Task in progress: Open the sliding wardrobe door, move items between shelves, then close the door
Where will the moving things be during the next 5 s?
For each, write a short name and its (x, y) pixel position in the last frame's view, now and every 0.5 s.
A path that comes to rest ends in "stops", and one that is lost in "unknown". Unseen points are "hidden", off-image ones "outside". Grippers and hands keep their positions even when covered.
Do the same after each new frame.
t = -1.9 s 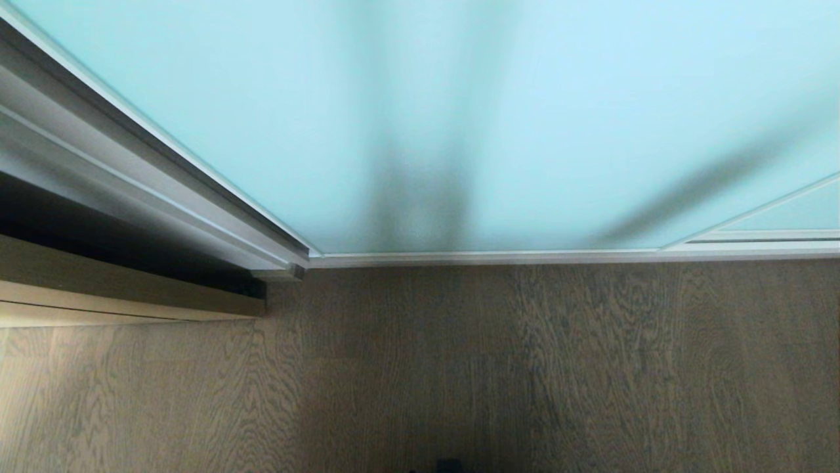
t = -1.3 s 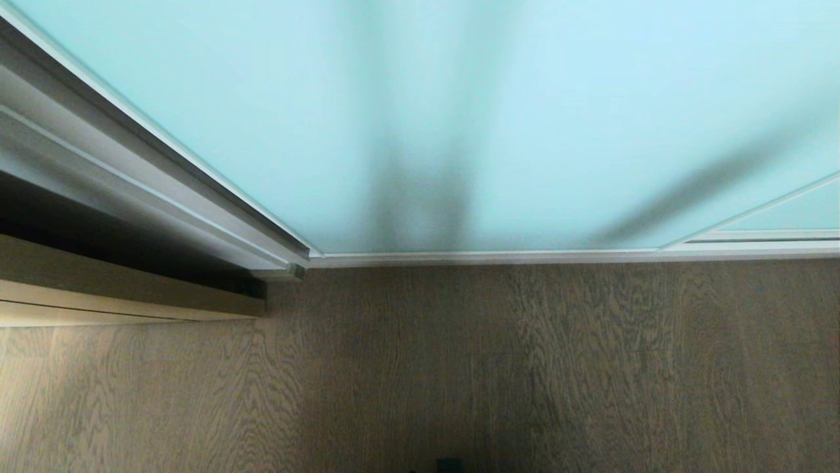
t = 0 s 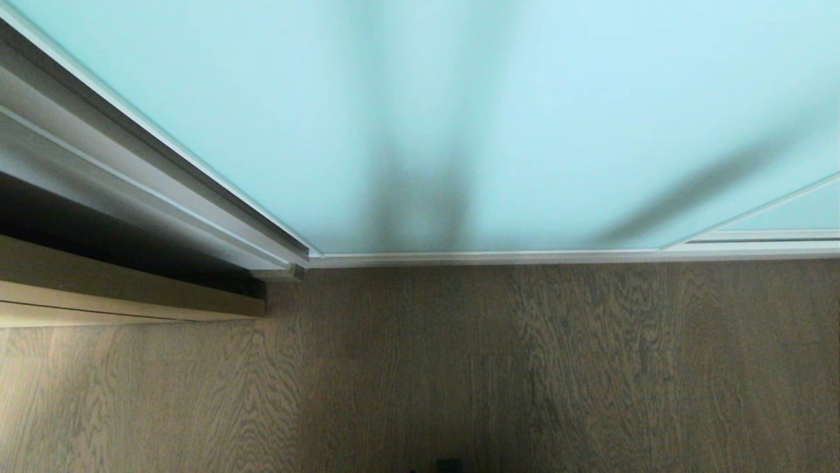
frosted glass sliding door: (471, 112) (471, 112) (471, 112) (471, 112) (471, 112) (471, 112) (471, 112) (474, 112) (481, 112) (499, 112) (530, 113)

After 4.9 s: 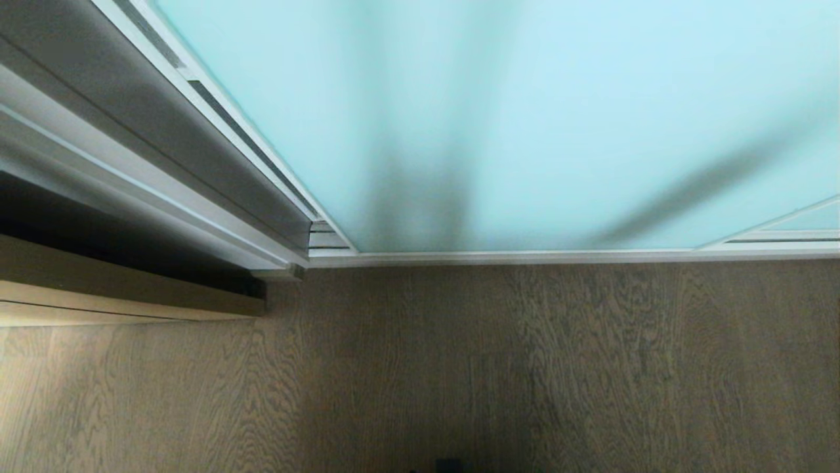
frosted glass sliding door: (526, 113) (552, 115) (562, 116) (571, 117) (579, 118) (582, 119) (585, 119) (596, 120) (624, 123) (651, 127) (672, 131)

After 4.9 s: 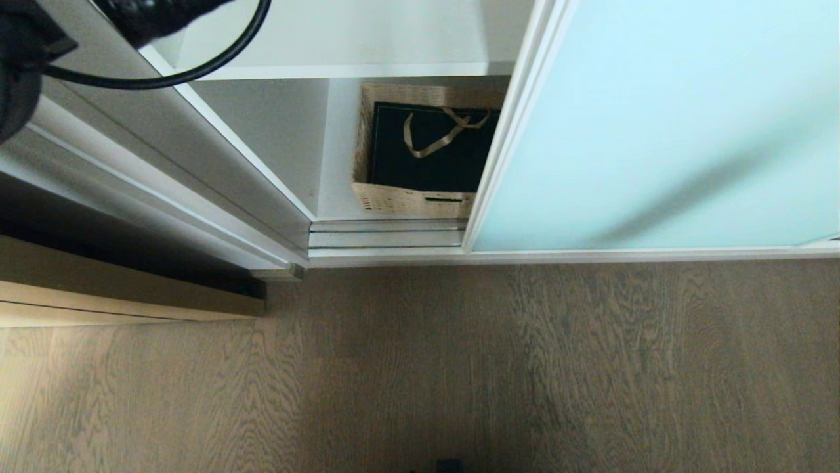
frosted glass sliding door: (668, 130) (682, 133) (698, 138) (716, 145) (735, 152) (748, 177) (758, 195) (767, 207) (775, 214) stops
robot's left gripper: outside outside outside outside (668, 34) outside outside outside stops

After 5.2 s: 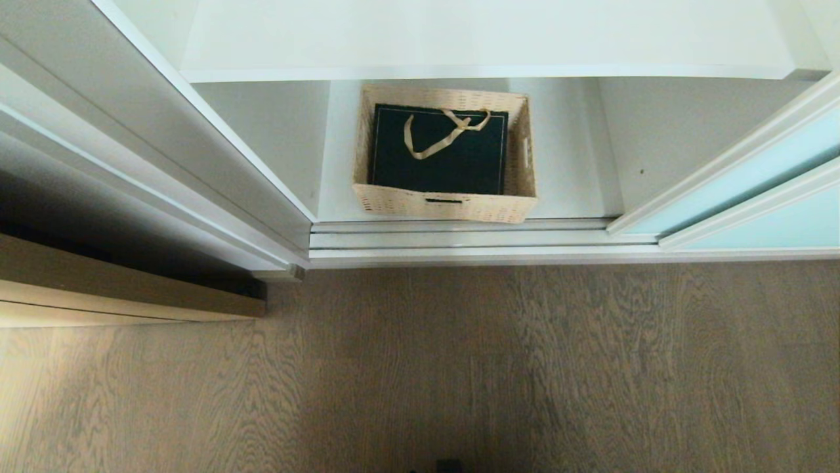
robot's left gripper: outside outside outside outside outside outside outside outside outside outside (29, 379)

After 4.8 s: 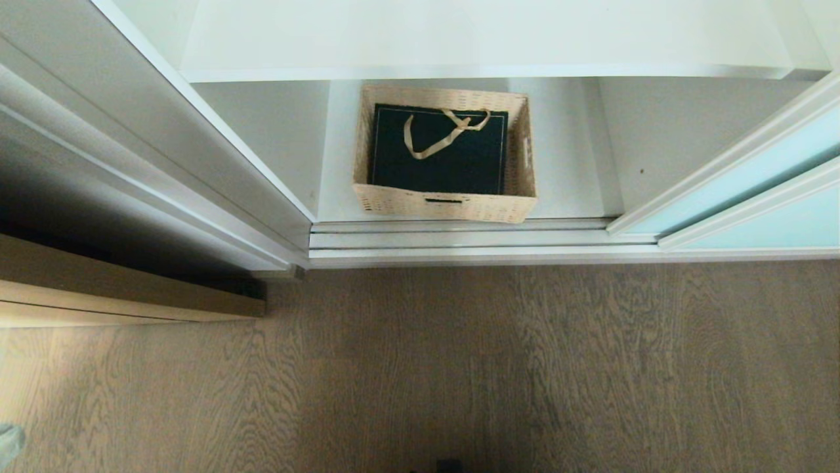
robot's left gripper: outside (148, 280) (301, 259) (350, 267) (361, 228) (371, 205) (371, 196) (370, 188) (366, 173) (374, 197) (377, 200)
robot's right gripper: outside (801, 291) (670, 258) (627, 238) (605, 221) (615, 223) (625, 233) (630, 248) (634, 257) (642, 264) (642, 268)

